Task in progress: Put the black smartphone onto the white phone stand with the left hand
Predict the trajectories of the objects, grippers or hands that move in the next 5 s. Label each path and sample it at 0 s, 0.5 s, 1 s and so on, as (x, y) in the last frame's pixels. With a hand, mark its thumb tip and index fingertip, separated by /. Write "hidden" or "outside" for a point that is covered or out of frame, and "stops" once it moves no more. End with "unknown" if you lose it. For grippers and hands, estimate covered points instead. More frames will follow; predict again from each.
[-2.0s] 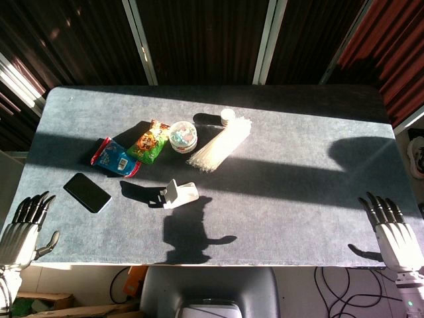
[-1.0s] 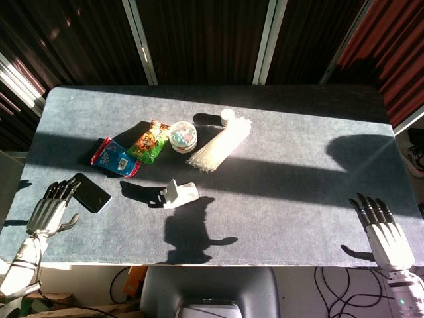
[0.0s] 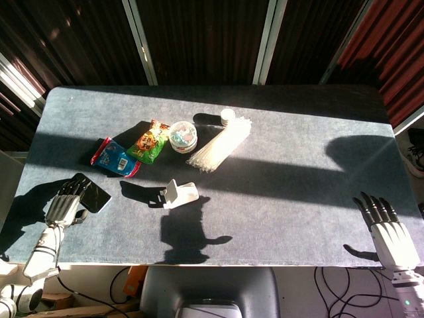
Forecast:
black smartphone: (88, 193) (95, 190) (98, 188) (98, 188) (98, 188) (98, 189) (99, 189) (99, 185) (103, 178) (115, 175) (134, 177)
left robot hand: (86, 211)/(91, 182) (100, 204)/(103, 174) (101, 202)/(106, 172) (94, 203)/(101, 173) (99, 202)/(105, 174) (99, 201)/(107, 176) (101, 200)/(108, 177) (103, 196)/(106, 172) (108, 189)/(103, 165) (118, 189)/(112, 165) (137, 191)/(130, 167)

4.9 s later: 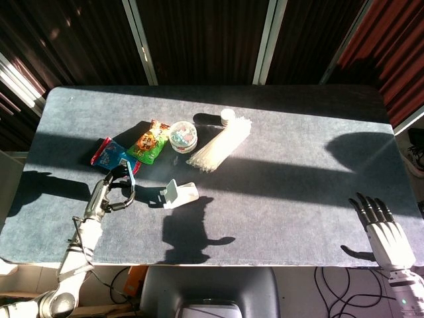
black smartphone: (131, 177) (145, 177) (159, 180) (165, 181) (165, 181) (164, 183) (166, 185) (168, 185) (178, 186) (182, 187) (182, 187)
left robot hand: (134, 191)/(127, 167) (149, 190)/(142, 168) (163, 193)/(156, 170) (170, 193)/(162, 170) (169, 193)/(162, 170) (169, 194)/(162, 172) (171, 194)/(164, 173) (173, 195)/(166, 174) (176, 196)/(165, 169) (172, 194)/(160, 165) (115, 200)/(107, 167)

